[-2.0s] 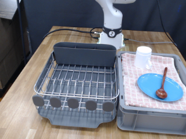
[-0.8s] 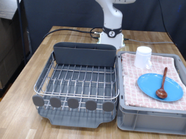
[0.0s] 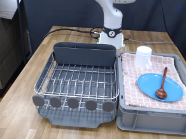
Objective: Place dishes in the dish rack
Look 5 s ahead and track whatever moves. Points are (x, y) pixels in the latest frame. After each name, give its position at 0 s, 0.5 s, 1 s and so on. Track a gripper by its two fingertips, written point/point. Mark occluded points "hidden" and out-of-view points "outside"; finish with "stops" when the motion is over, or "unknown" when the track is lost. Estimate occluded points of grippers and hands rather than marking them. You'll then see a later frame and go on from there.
gripper: outside (159, 5)/(183, 7) (155, 26)/(177, 29) (156, 33)/(179, 36) (156, 43)/(178, 47) (156, 55)/(178, 59) (158, 64)/(179, 68) (158, 71)/(178, 76) (155, 76)/(175, 82) (156, 78)/(170, 83) (163, 80)/(165, 81)

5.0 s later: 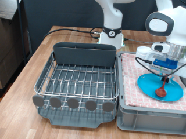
wooden spoon: (163, 84) (168, 81) (166, 70) (163, 61) (151, 54) (140, 47) (129, 40) (122, 37) (116, 36) (112, 35) (109, 34)
gripper: (163, 80)/(165, 81) (167, 78)/(169, 78) (169, 69)/(172, 69) (165, 60)/(167, 61) (150, 52)/(151, 53) (141, 44)/(142, 45) (132, 40)/(133, 42) (123, 34)/(123, 35) (118, 33)/(119, 34) (116, 35)/(116, 36) (113, 34)/(113, 35)

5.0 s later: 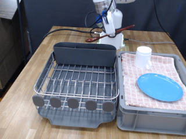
wooden spoon: (109, 34) (102, 36) (99, 42) (94, 48) (92, 51) stops
gripper: (113, 34)/(113, 35) (105, 35)/(105, 36) (100, 41)/(100, 41) (97, 44)/(97, 47) (97, 43)/(96, 51) (101, 40)/(99, 49) (103, 31)/(102, 40) (108, 27)/(117, 35) (106, 34)/(118, 41) (120, 41)/(137, 47) (126, 42)/(144, 48)

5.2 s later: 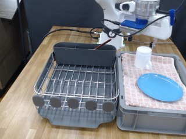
blue plate: (160, 87) (160, 87) (160, 87) (160, 87) (160, 87) (160, 87) (160, 87) (160, 87) (161, 87) (165, 88) (167, 87)
gripper: (131, 41)/(150, 47) (142, 40)/(162, 45) (139, 51)/(159, 53) (136, 61)/(156, 62) (136, 64)/(155, 63) (137, 69)/(156, 68) (138, 72)/(157, 72) (138, 75)/(157, 75) (140, 76)/(156, 76) (145, 77)/(152, 77) (148, 77)/(148, 77)

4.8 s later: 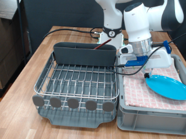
blue plate: (168, 88) (166, 87) (163, 86) (160, 82) (158, 72) (159, 65) (140, 57) (115, 50) (93, 44) (70, 43) (57, 46)
gripper: (148, 77)/(148, 77) (147, 77)/(147, 77) (144, 76)/(145, 76) (141, 68)/(141, 68) (139, 57)/(140, 57) (141, 47)/(142, 47) (124, 40)/(124, 41) (96, 25)/(96, 25) (86, 22)/(86, 22) (62, 20)/(62, 21) (50, 24)/(50, 25)

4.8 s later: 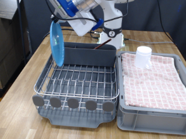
blue plate: (57, 43) (56, 50) (55, 56) (53, 59) (53, 49) (53, 46) (53, 46) (55, 50) (56, 56) (56, 61) (57, 63)
gripper: (52, 21)/(52, 22) (49, 29)/(49, 30) (49, 39)/(49, 39) (49, 40)/(49, 40) (48, 28)/(48, 29) (48, 20)/(48, 20) (48, 23)/(49, 23) (50, 29)/(50, 29) (52, 35)/(52, 35) (52, 40)/(52, 40) (52, 43)/(52, 43)

